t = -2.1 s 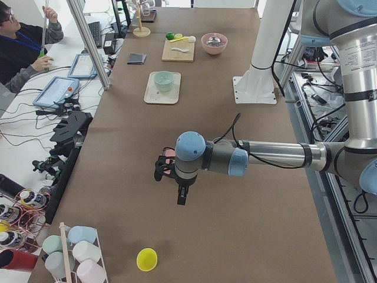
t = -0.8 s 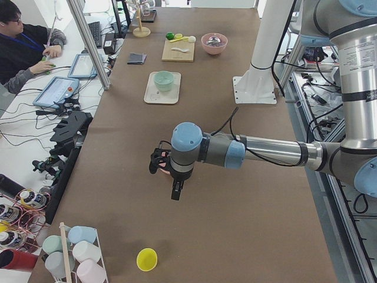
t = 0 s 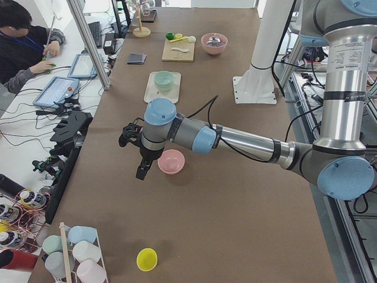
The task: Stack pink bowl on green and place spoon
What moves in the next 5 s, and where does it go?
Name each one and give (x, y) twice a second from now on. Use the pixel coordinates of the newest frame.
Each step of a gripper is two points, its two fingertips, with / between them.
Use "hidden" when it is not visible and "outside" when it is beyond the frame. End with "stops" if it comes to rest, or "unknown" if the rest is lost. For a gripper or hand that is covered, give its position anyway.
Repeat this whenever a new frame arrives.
small pink bowl: (171, 162) (171, 162) (171, 162) (171, 162) (171, 162) (171, 158) (171, 153) (170, 142) (167, 116) (164, 90) (162, 71)
robot's left gripper: (142, 178)/(152, 160) (135, 180)/(147, 163) (144, 184)/(154, 167) (154, 182)/(162, 166) (160, 182)/(166, 167) (163, 177)/(166, 170) (165, 170)/(165, 169) (161, 149)/(161, 149) (158, 112)/(158, 112) (164, 84)/(164, 84) (161, 79)/(161, 79)
robot's right gripper: outside (181, 2)/outside (182, 13)/(180, 7) (182, 19)/(180, 13) stops

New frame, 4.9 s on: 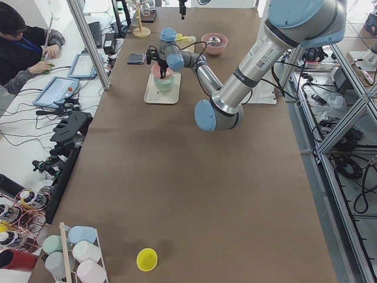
robot's left gripper: (162, 79)/(162, 78) (161, 81)/(161, 81) (163, 83)/(163, 83) (164, 84)/(164, 83) (164, 84)/(164, 83) (163, 84)/(163, 84) (163, 84)/(163, 84) (162, 86)/(163, 80) (160, 93)/(163, 82) (151, 120)/(159, 108) (131, 178)/(146, 162)
robot's right gripper: (183, 19)/(181, 14) (183, 19)/(181, 14) (183, 19)/(181, 14) (183, 19)/(181, 14) (183, 19)/(181, 14) (183, 19)/(181, 14) (183, 19)/(181, 14) (183, 19)/(181, 14) (182, 20)/(181, 14) (179, 28)/(180, 21) (179, 37)/(180, 30)

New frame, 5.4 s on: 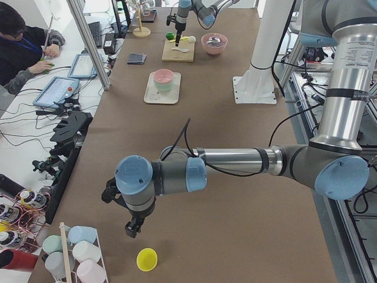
white spoon: (180, 50) (180, 50) (180, 50) (180, 50) (180, 50) (180, 50) (180, 50) (180, 50) (178, 51) (172, 59) (167, 66)
robot's left gripper: (138, 229)/(152, 205) (145, 242)/(158, 216) stops
robot's right gripper: (176, 46)/(178, 39) (175, 50)/(177, 43) (174, 51)/(176, 45) (174, 50)/(176, 47) (174, 50)/(176, 46) (174, 50)/(176, 46) (174, 50)/(175, 47) (174, 50)/(175, 48) (172, 48)/(173, 47) (165, 51)/(165, 50) (158, 60)/(159, 59)

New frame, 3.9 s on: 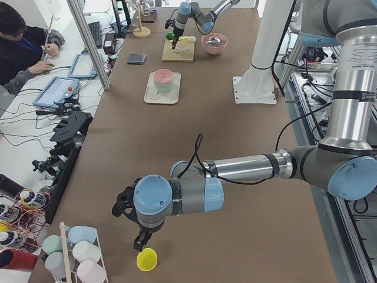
white spoon: (179, 50) (173, 57) (168, 65) (163, 71) (165, 74) (164, 76) (161, 76) stops
robot's left gripper: (144, 242)/(157, 217) (143, 241)/(157, 217) (144, 242)/(157, 217) (146, 243)/(159, 218) (147, 244)/(160, 219) (147, 244)/(160, 219) (147, 243)/(160, 218) (147, 241)/(158, 215) (148, 230)/(156, 206) (148, 223)/(156, 199) (154, 224)/(161, 200)
robot's right gripper: (173, 49)/(174, 48) (166, 50)/(167, 49) (160, 58)/(160, 57) (154, 71)/(156, 70) (156, 74)/(158, 72) (155, 73)/(157, 71) (152, 72)/(158, 65) (151, 59)/(156, 51) (158, 36)/(159, 28) (170, 12)/(168, 6) (187, 5)/outside

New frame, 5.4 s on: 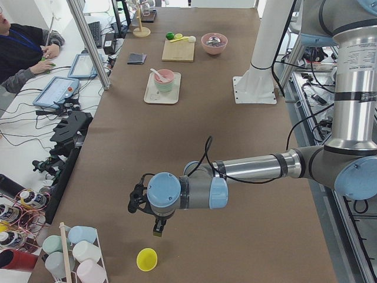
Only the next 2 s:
robot's left gripper: (159, 227)/(166, 204) (164, 242)/(172, 218) (167, 232)/(172, 209) (173, 225)/(177, 201) (174, 224)/(178, 201)

